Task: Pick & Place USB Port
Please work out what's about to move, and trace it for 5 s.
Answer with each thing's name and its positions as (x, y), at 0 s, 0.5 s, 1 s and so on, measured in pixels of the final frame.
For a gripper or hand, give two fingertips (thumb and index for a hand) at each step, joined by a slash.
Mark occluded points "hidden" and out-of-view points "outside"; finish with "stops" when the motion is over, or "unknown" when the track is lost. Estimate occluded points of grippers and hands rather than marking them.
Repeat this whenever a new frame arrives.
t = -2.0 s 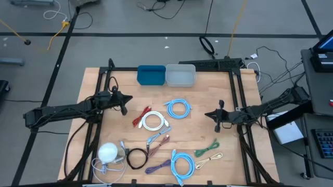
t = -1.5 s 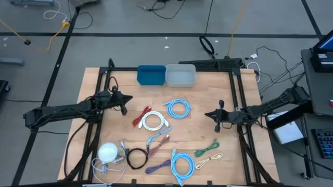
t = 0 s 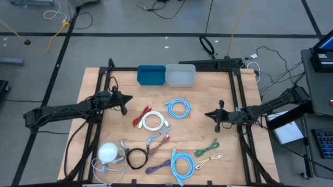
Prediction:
robot's left gripper: (133, 97)/(133, 97) (133, 97)/(133, 97) (133, 97)/(133, 97) (134, 92)/(134, 93) (136, 97)/(136, 98) (125, 92)/(125, 93) (124, 97)/(124, 99) (129, 95)/(129, 96) (131, 98)/(131, 99) (131, 96)/(131, 97) (132, 95)/(132, 96)
robot's right gripper: (206, 114)/(206, 114) (206, 114)/(206, 114) (206, 114)/(206, 114) (206, 114)/(206, 114) (206, 114)/(206, 114) (206, 114)/(206, 114) (205, 114)/(205, 114) (218, 92)/(218, 92) (219, 91)/(219, 91) (217, 92)/(217, 92) (196, 95)/(199, 92)

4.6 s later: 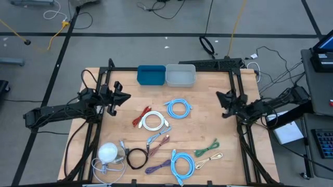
robot's left gripper: (131, 96)/(131, 97) (132, 95)/(132, 96) (135, 95)/(135, 95) (124, 80)/(125, 80) (146, 91)/(146, 93) (130, 108)/(130, 110) (109, 88)/(110, 89) (125, 101)/(125, 103) (135, 89)/(135, 90) (127, 83)/(128, 84) (131, 98)/(132, 99)
robot's right gripper: (215, 92)/(215, 92) (191, 98)/(195, 93) (181, 108)/(186, 100) (181, 110)/(185, 104) (181, 110)/(185, 103) (184, 110)/(187, 104) (183, 110)/(187, 104) (180, 113)/(183, 106) (184, 116)/(186, 108) (191, 107)/(196, 101) (185, 108)/(189, 103)

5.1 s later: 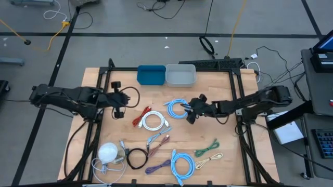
coiled blue cable: (178, 109) (175, 107) (176, 108) (178, 95) (180, 80) (182, 72) (179, 73) (179, 73) (180, 73) (183, 74) (185, 75)
robot's right gripper: (184, 108)/(188, 103) (183, 104)/(187, 100) (185, 102)/(186, 102) (184, 89)/(185, 88) (190, 72)/(190, 72) (190, 66)/(191, 66) (185, 70)/(186, 69) (187, 67)/(188, 67) (189, 68)/(189, 68) (187, 69)/(190, 68) (185, 69)/(192, 66)

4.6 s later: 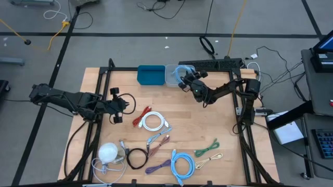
hand on the right: outside outside outside outside outside (209, 182)/(214, 178) (212, 180)/(216, 175) (214, 178)/(218, 172) (213, 176)/(217, 171) (211, 175)/(214, 170) (206, 179)/(208, 174)
robot's right gripper: (187, 70)/(191, 68) (187, 69)/(193, 66) (193, 69)/(193, 69) (193, 75)/(193, 75) (192, 74)/(192, 73) (186, 68)/(188, 64) (189, 63)/(193, 58) (189, 67)/(194, 62) (189, 65)/(194, 60) (188, 70)/(193, 65) (187, 67)/(188, 66)

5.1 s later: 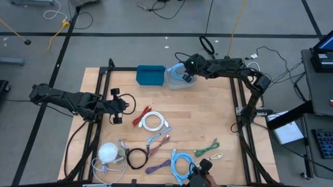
robot's left gripper: (129, 104)/(129, 105) (129, 104)/(129, 105) (129, 104)/(129, 105) (129, 104)/(129, 105) (129, 104)/(129, 105) (133, 109)/(133, 110) (141, 119)/(140, 120) (147, 116)/(147, 117) (145, 116)/(145, 117) stops
robot's right gripper: (187, 67)/(188, 66) (185, 70)/(186, 69) (184, 71)/(186, 68) (179, 66)/(183, 62) (168, 97)/(170, 91) (174, 121)/(177, 114) (185, 139)/(187, 133) (189, 159)/(190, 152) (203, 153)/(205, 147) (211, 147)/(214, 141) (211, 148)/(213, 143)

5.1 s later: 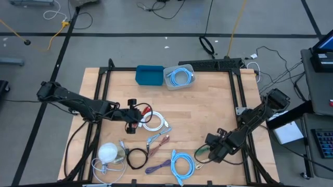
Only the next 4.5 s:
bundled green cable: (207, 149) (198, 138) (185, 125) (173, 112) (163, 105) (158, 104) (157, 101) (154, 87) hidden hidden
robot's left gripper: (144, 116)/(144, 117) (147, 116)/(147, 117) (149, 101)/(149, 102) (155, 101)/(154, 108) (162, 101)/(161, 109) (164, 101)/(163, 108) (162, 92)/(162, 92) (153, 68)/(153, 68) (153, 68)/(153, 68) (152, 74)/(152, 74)
robot's right gripper: (212, 147)/(213, 144) (203, 136)/(203, 136) (184, 112)/(184, 112) (169, 108)/(169, 108) (168, 107)/(168, 107) (160, 109)/(160, 109) (162, 112)/(163, 109) (166, 122)/(169, 116) (167, 125)/(170, 119) (167, 125)/(170, 119)

